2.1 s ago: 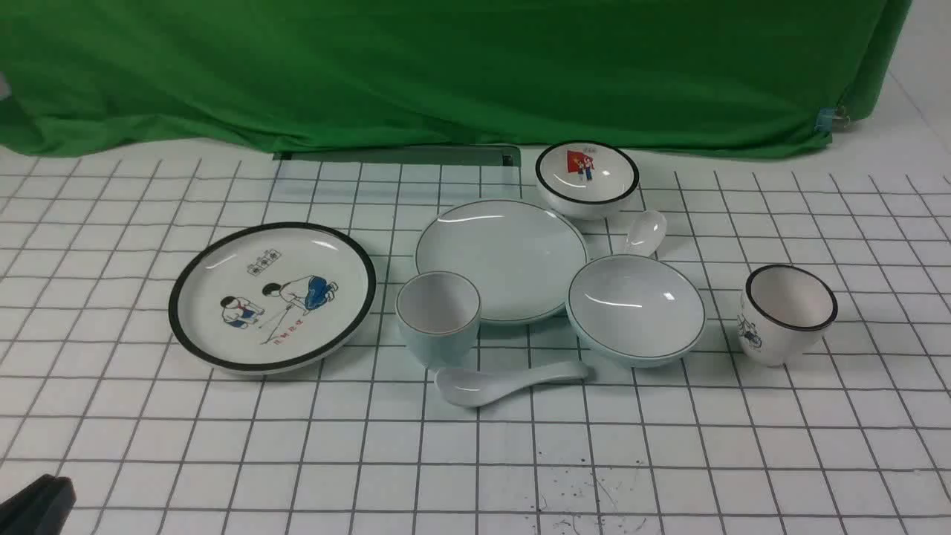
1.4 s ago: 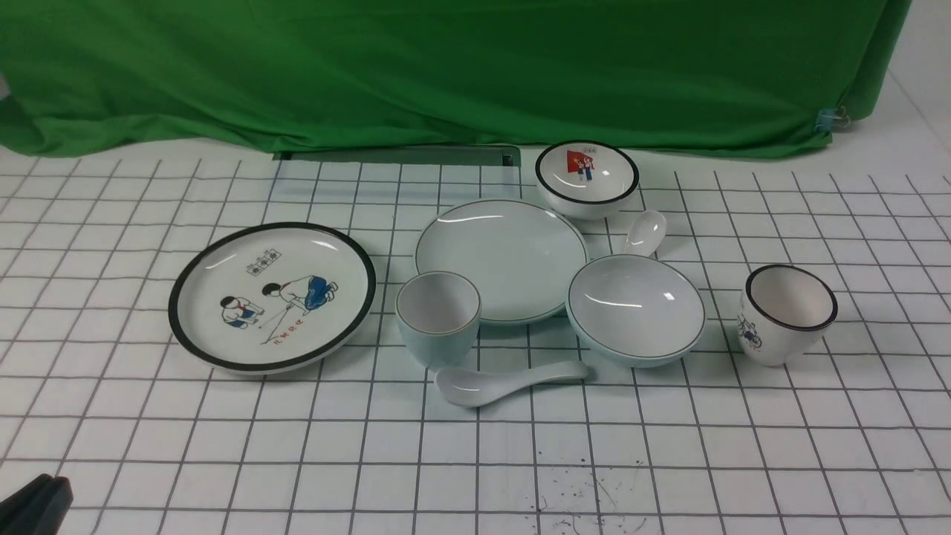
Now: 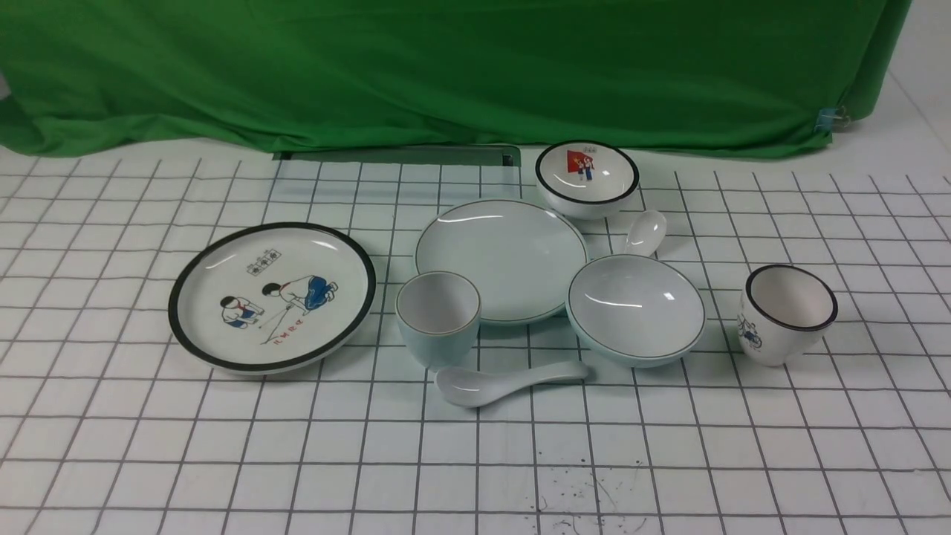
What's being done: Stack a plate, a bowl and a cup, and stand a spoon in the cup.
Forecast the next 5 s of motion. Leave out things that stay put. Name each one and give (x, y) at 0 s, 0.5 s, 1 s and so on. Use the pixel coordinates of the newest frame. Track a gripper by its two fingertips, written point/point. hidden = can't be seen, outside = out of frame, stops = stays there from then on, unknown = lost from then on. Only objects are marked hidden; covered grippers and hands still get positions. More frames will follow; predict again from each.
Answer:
pale blue bowl: (635, 311) (635, 311) (635, 311) (635, 311) (635, 311) (631, 302) (512, 232) (497, 239) (508, 244) stops
pale blue cup: (437, 318) (437, 318) (437, 318) (437, 318) (437, 318) (437, 318) (437, 318) (437, 318) (437, 318) (436, 321) (472, 226)
robot's left gripper: outside outside (192, 278)/(194, 278) (336, 335)/(337, 335) (336, 338)/(340, 339) (337, 325)/(341, 326) (339, 330)/(345, 331) (339, 331)/(347, 333) (352, 300)/(410, 311) (382, 303)/(410, 308) (433, 182)/(436, 183)
robot's right gripper: outside outside outside (721, 321)/(744, 306) (654, 277)/(690, 257) (664, 288)/(670, 285) (540, 177)/(546, 174) (532, 229)/(546, 225) (576, 209)/(607, 195) (703, 34)/(737, 20) (798, 218)/(833, 196)

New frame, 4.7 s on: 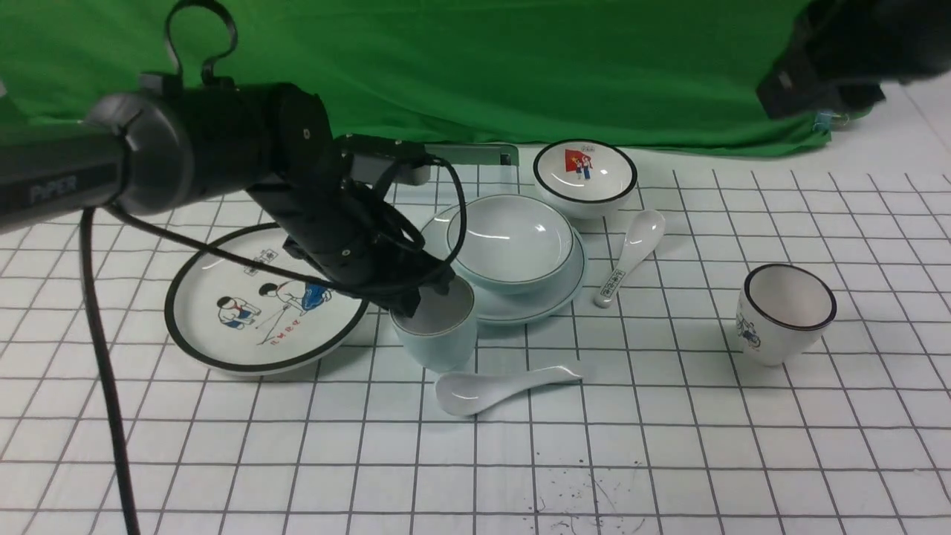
pale blue cup: (435, 322) (496, 162) (501, 218) (505, 228) hidden hidden (505, 227) stops
plain pale ceramic spoon: (505, 388) (505, 383) (505, 383) (505, 383) (505, 383) (505, 383) (515, 365) (534, 248) (542, 127) (522, 165) (531, 186)
robot's left gripper: (404, 303)/(410, 305) (466, 146)/(469, 147) (467, 209)/(479, 212) (444, 109)/(500, 122) (531, 372)/(553, 409) (527, 355)/(558, 405) (514, 369)/(522, 379) (644, 94)/(659, 102) (536, 90)/(550, 93) (534, 150)/(547, 153) (502, 115)/(548, 132)
robot's right gripper: (764, 99)/(799, 81) (767, 247)/(801, 228) (713, 266)/(740, 247) (751, 292)/(777, 269) (786, 337)/(802, 322) (782, 331)/(799, 316) (778, 325)/(797, 308) (774, 319)/(795, 301) (771, 312)/(793, 293) (769, 309)/(791, 290) (775, 316)/(793, 300)

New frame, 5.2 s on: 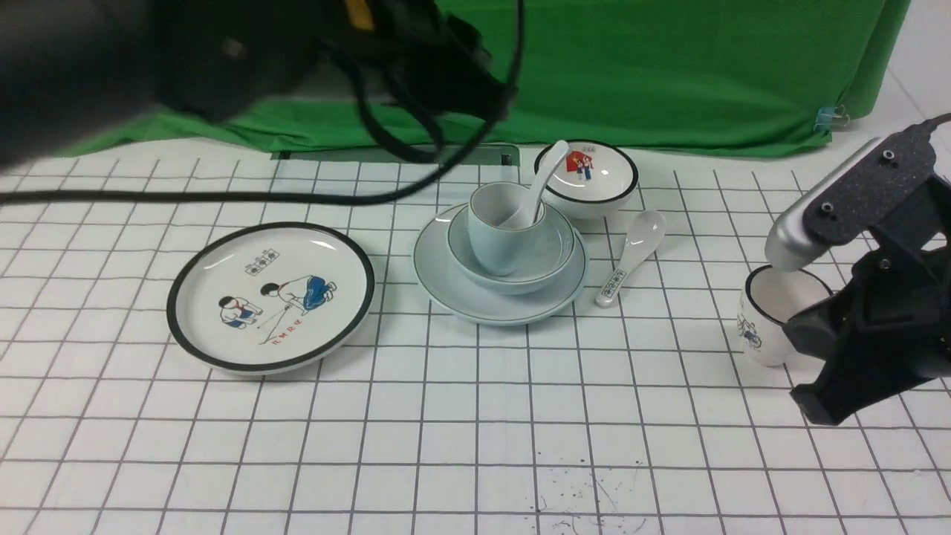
robot's left gripper: (457, 50)/(477, 61) (149, 2)/(149, 2) (52, 314)/(52, 314) (59, 345)/(60, 346) (61, 346)/(62, 347) outside outside outside outside (22, 491)/(25, 491) (22, 490)/(24, 491)
robot's right gripper: (796, 330)/(799, 327) outside outside (888, 512)/(893, 508) outside outside outside outside stops

